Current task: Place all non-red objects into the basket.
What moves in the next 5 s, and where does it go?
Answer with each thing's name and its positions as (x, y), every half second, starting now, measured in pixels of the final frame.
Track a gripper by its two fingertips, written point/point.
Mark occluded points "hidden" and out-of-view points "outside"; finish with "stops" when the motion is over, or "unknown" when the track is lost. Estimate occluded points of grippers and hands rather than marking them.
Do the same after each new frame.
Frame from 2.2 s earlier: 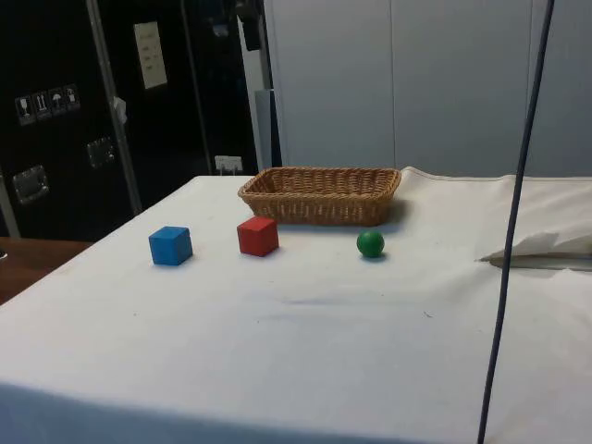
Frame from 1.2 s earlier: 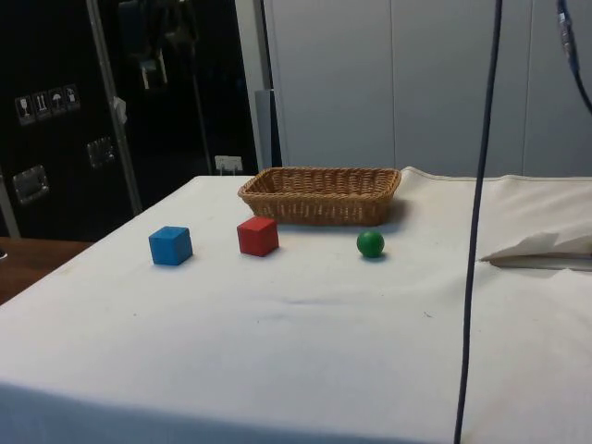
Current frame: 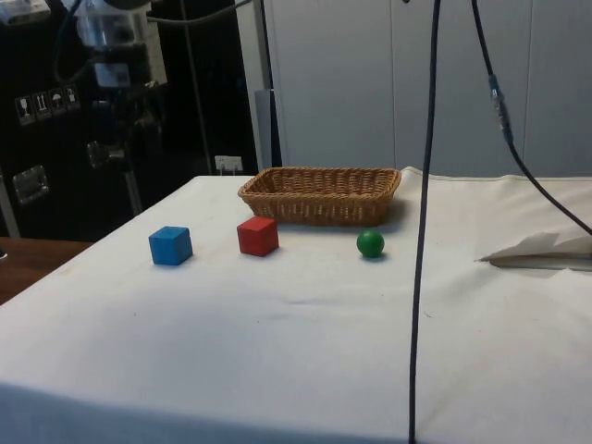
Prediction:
blue cube: (170, 245) (170, 245) (170, 245) (170, 245) (170, 245) (170, 245) (170, 245) (169, 244) (166, 236) (168, 203) (187, 175)
robot gripper: (122, 170)/(156, 154) (128, 189)/(161, 172) (131, 213)/(163, 194) (145, 222)/(174, 202) (147, 230)/(175, 209) (149, 241)/(178, 220) (153, 249)/(179, 228) (159, 256)/(175, 238) (156, 247)/(173, 230) (158, 214)/(176, 198) (178, 185)/(194, 170)

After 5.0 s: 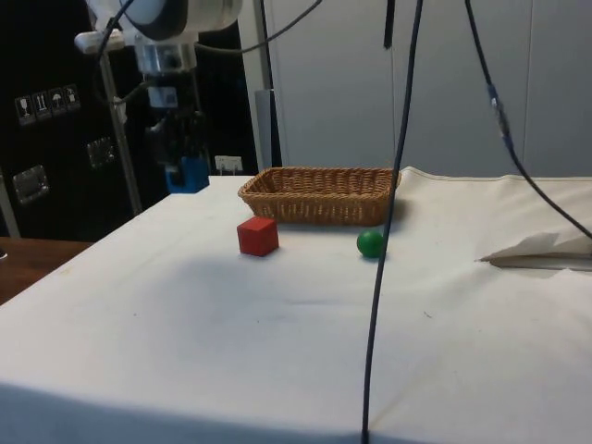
blue cube: (187, 175) (206, 150) (226, 133) (251, 128) (271, 139) (280, 159) (288, 176) (291, 183) (293, 189) stops
robot gripper: (178, 185)/(194, 170) (197, 159)/(213, 146) (219, 142)/(233, 130) (245, 137)/(258, 125) (266, 148)/(277, 136) (275, 168)/(287, 155) (283, 184)/(295, 170) (282, 182)/(296, 167) (281, 180)/(298, 164) (287, 164)/(304, 149) (302, 143)/(319, 132)

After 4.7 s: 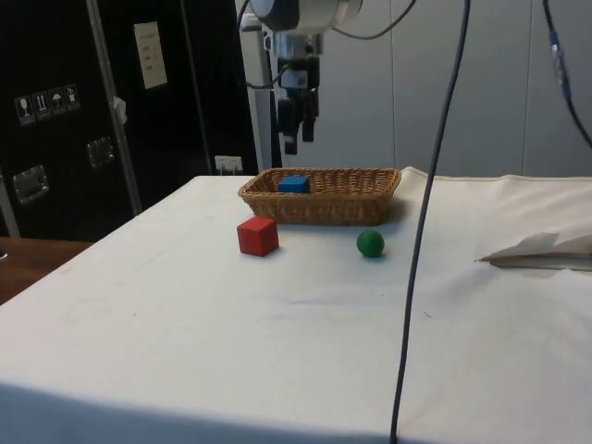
robot gripper: (290, 154)/(308, 141) (310, 136)/(326, 126) (327, 128)/(340, 117) (342, 124)/(355, 113) (359, 128)/(369, 115) (369, 143)/(379, 128) (371, 163)/(382, 147) (373, 188)/(384, 171) (373, 212)/(385, 193) (369, 229)/(382, 208) (364, 239)/(379, 217)

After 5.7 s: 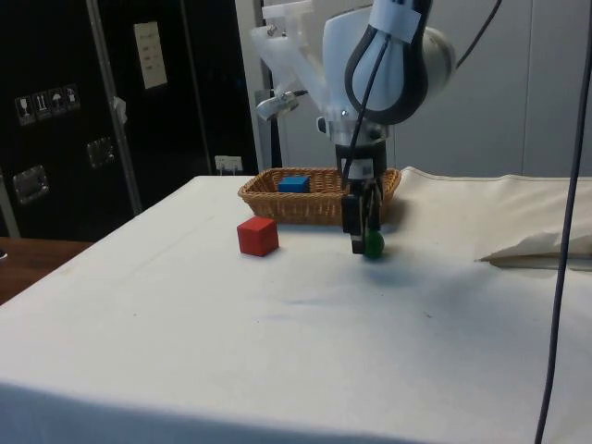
green ball: (370, 243) (362, 232) (354, 220) (340, 202) (331, 177) (334, 160) (340, 162) (346, 167) (350, 185) (348, 195) (340, 192)
robot gripper: (358, 253)/(374, 230) (352, 241)/(366, 222) (346, 229)/(357, 213) (333, 210)/(344, 197) (324, 184)/(336, 173) (327, 166)/(339, 155) (333, 169)/(344, 157) (339, 174)/(350, 162) (343, 191)/(355, 178) (342, 194)/(355, 179) (334, 187)/(347, 172)

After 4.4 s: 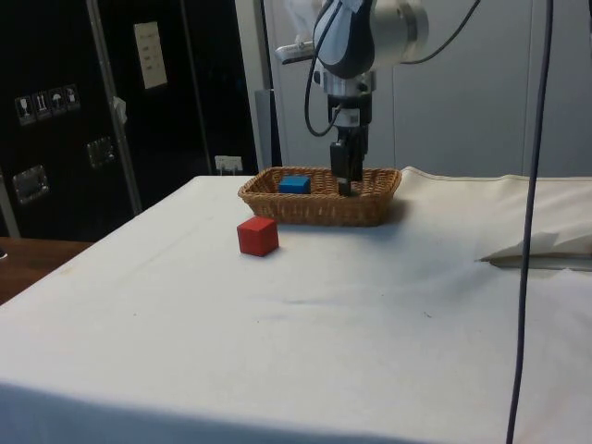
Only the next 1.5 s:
green ball: (350, 196) (342, 193) (334, 190) (326, 187)
robot gripper: (344, 195)/(356, 180) (336, 188)/(349, 174) (327, 182)/(341, 167) (319, 175)/(334, 160)

